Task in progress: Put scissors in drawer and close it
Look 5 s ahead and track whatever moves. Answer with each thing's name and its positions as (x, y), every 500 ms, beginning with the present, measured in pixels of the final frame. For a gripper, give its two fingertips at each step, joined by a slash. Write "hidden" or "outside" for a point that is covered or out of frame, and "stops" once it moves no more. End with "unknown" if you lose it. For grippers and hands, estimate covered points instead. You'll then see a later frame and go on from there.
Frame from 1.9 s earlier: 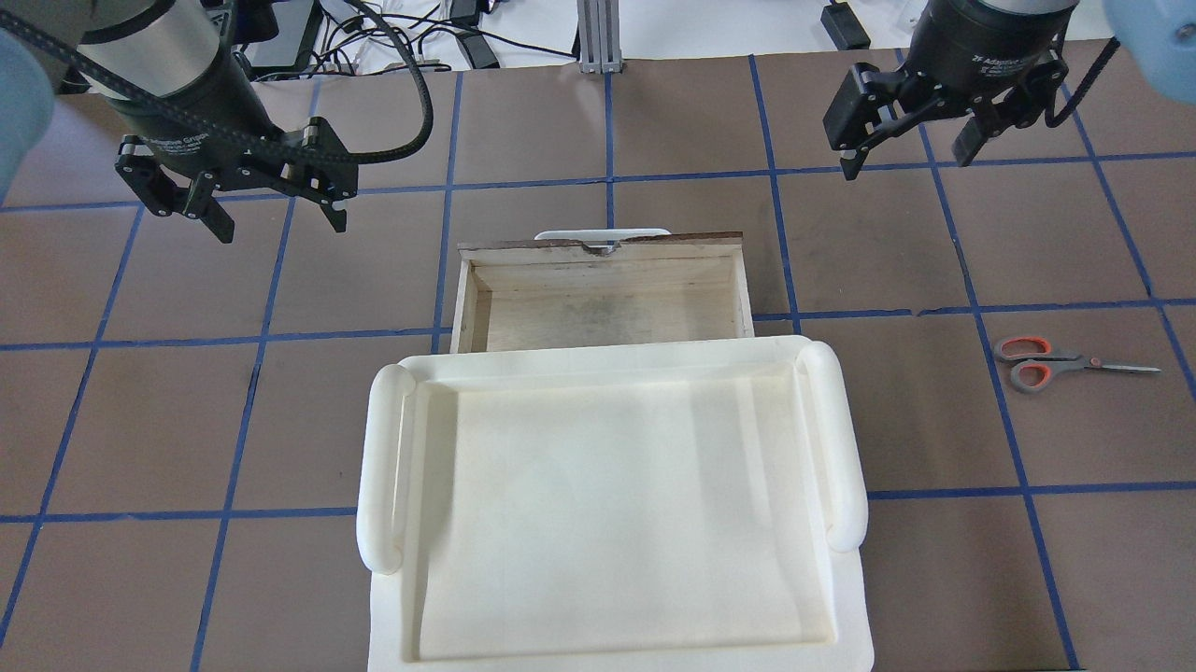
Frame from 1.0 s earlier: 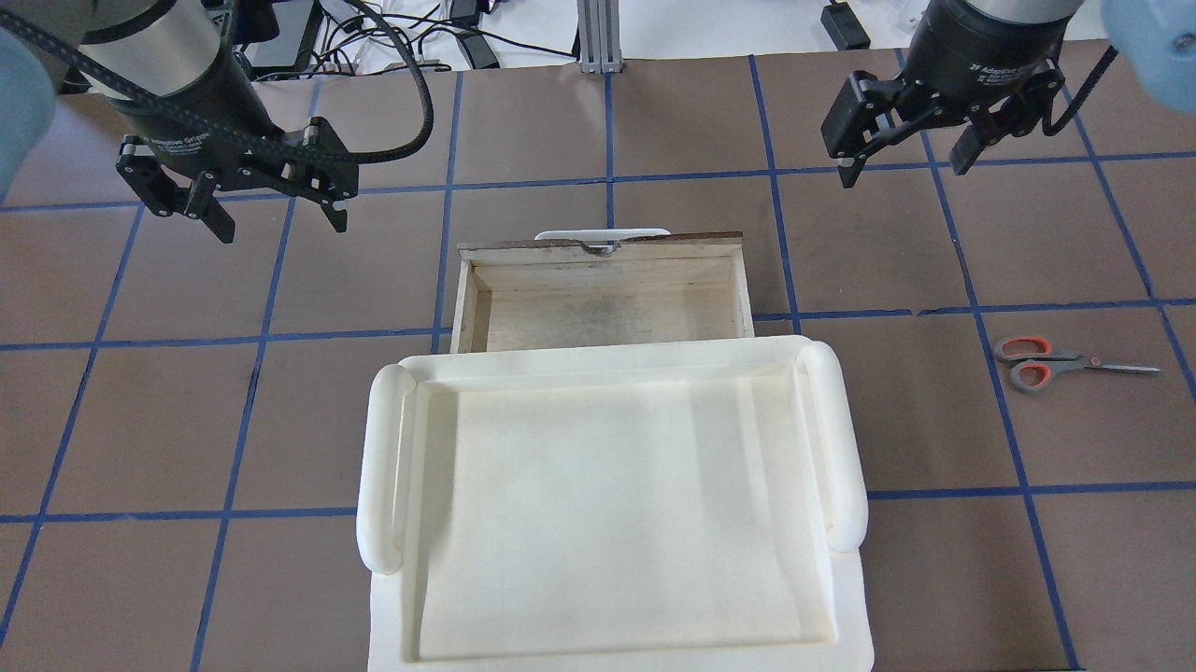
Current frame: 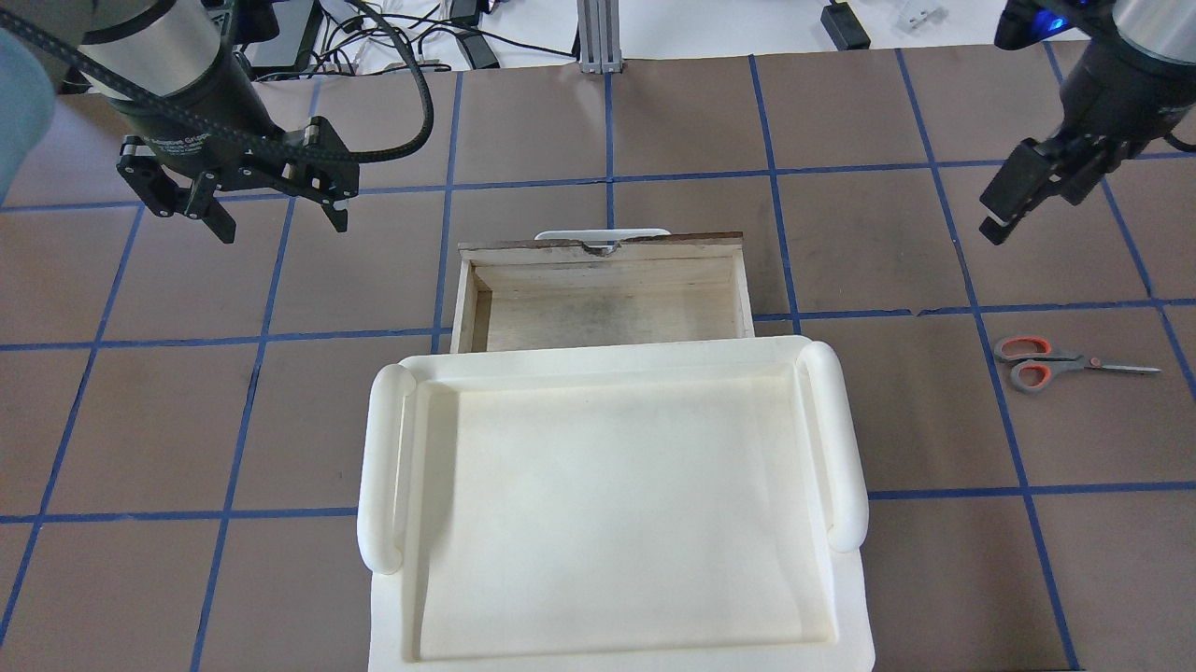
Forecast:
robot's right gripper: (994, 231)/(1072, 194) (1134, 323)/(1194, 285) (1145, 377)/outside (1164, 384)/(1188, 336) (1149, 374)/(1160, 314) (1126, 381)/(1121, 316) (1111, 389)/(1105, 323) (1114, 397)/(1105, 335) (1109, 401)/(1099, 342) stops

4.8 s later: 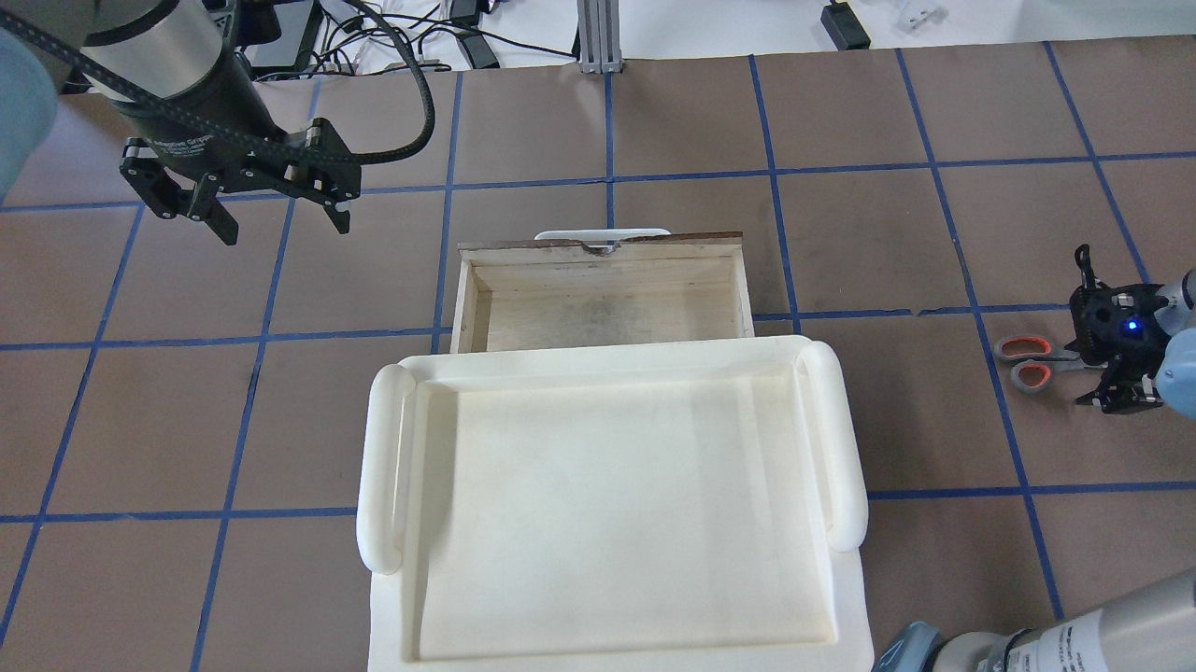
orange and grey scissors: (1065, 364) (1071, 367) (1077, 365) (1087, 306) (1097, 247) (1012, 208) (866, 202) (751, 232) (670, 265) (604, 298) (591, 309)
robot's right gripper: (1106, 398)/(1095, 346) (1103, 390)/(1095, 355) (1113, 375)/(1107, 352) (1140, 340)/(1133, 316) (1155, 266)/(1146, 242) (1047, 210)/(1039, 185) (884, 215)/(880, 190) (776, 244)/(772, 218) (696, 277)/(693, 252) (634, 310)/(632, 286) (614, 325)/(612, 301)

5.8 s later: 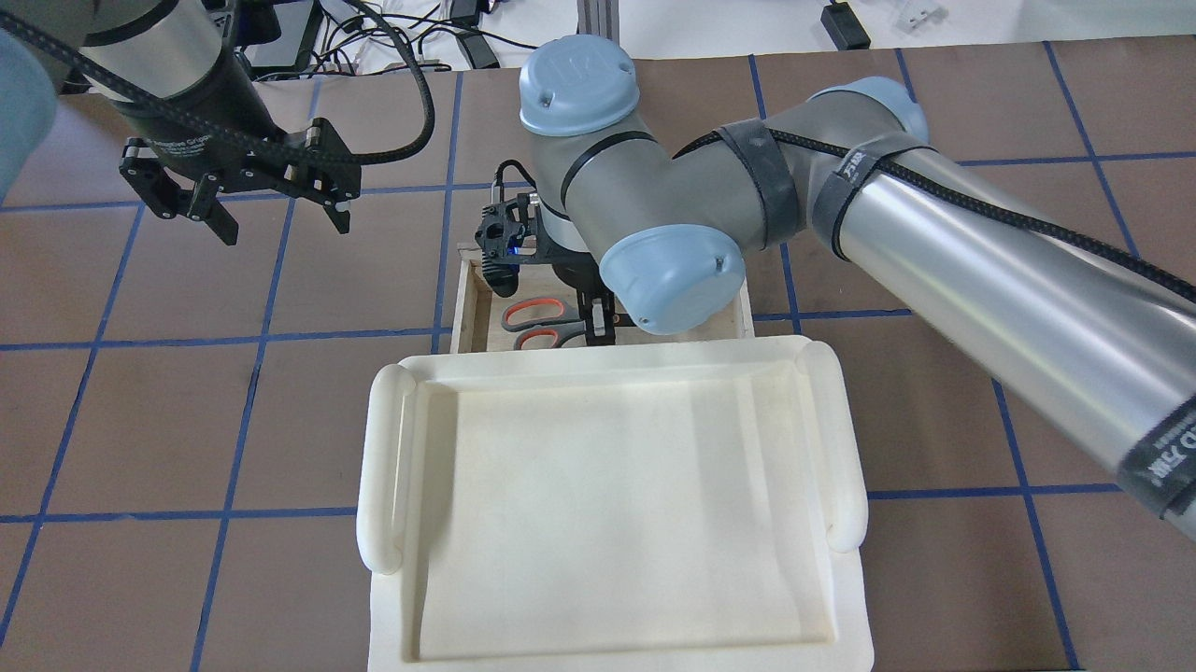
robot's right gripper: (607, 340)/(605, 315) (609, 346)/(607, 322) (603, 356)/(605, 316) (598, 362)/(602, 292) (615, 313)/(631, 239) (734, 248)/(783, 178) (786, 227)/(884, 193) (793, 213)/(900, 196) (799, 206)/(908, 194) (803, 202)/(913, 197) (816, 196)/(925, 192)

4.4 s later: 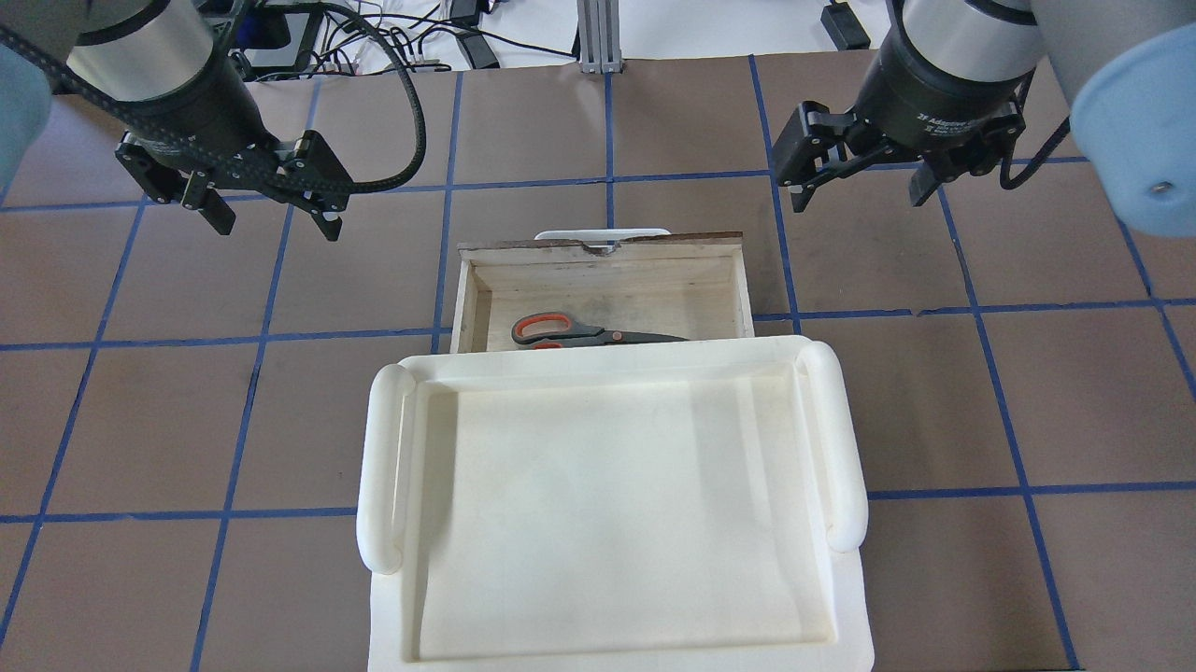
robot's left gripper: (235, 227)/(334, 231) (236, 216)/(335, 218) (237, 218)/(337, 218) (250, 216)/(349, 212) (250, 215)/(349, 210) (255, 214)/(353, 208) (310, 176)/(398, 169) (402, 143)/(478, 140) (473, 157)/(541, 155) (498, 189)/(565, 188) (513, 208)/(578, 208)

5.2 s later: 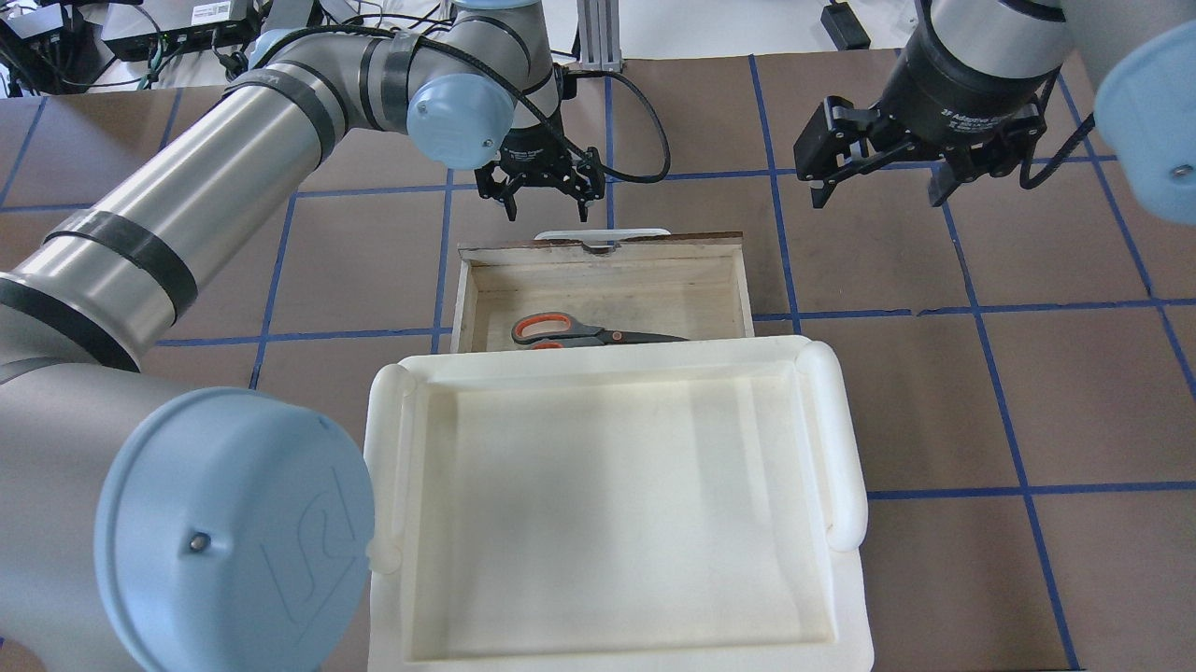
wooden drawer with white handle: (602, 302) (601, 306) (600, 310) (599, 313) (598, 315) (597, 320) (595, 332) (595, 346) (596, 355) stops
robot's left gripper: (515, 216)/(580, 217) (513, 229)/(579, 229) (509, 237)/(578, 236) (504, 241)/(574, 239) (496, 248)/(569, 246) (490, 261)/(564, 260) (483, 276)/(558, 275) (473, 293)/(551, 292) (469, 296)/(548, 295) (494, 259)/(568, 254) (513, 257)/(584, 253)

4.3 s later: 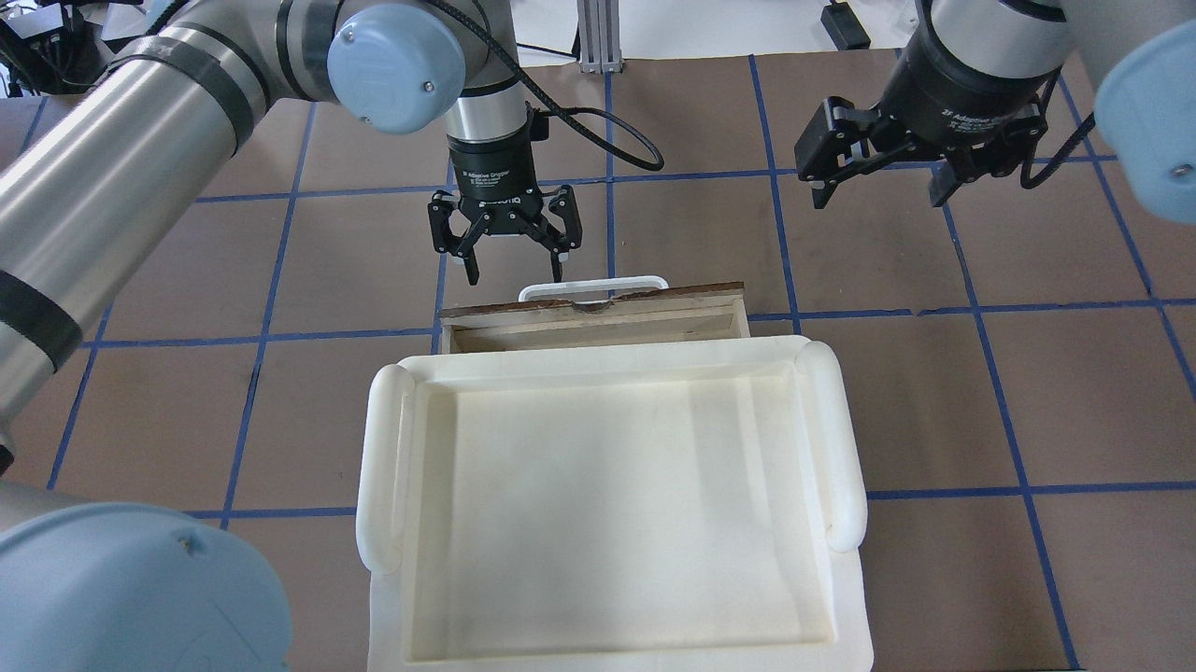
wooden drawer with white handle: (596, 357) (596, 357) (596, 357) (596, 357) (596, 368) (597, 377) (598, 385) (599, 397) (602, 414) hidden hidden
robot's left gripper: (478, 281)/(555, 278) (506, 250)/(578, 245) (515, 267)/(586, 264) (511, 287)/(583, 285) (505, 299)/(578, 297) (503, 308)/(577, 306) (504, 317)/(579, 316) (500, 324)/(576, 323) (500, 340)/(577, 341) (498, 356)/(576, 357) (494, 363)/(573, 365)

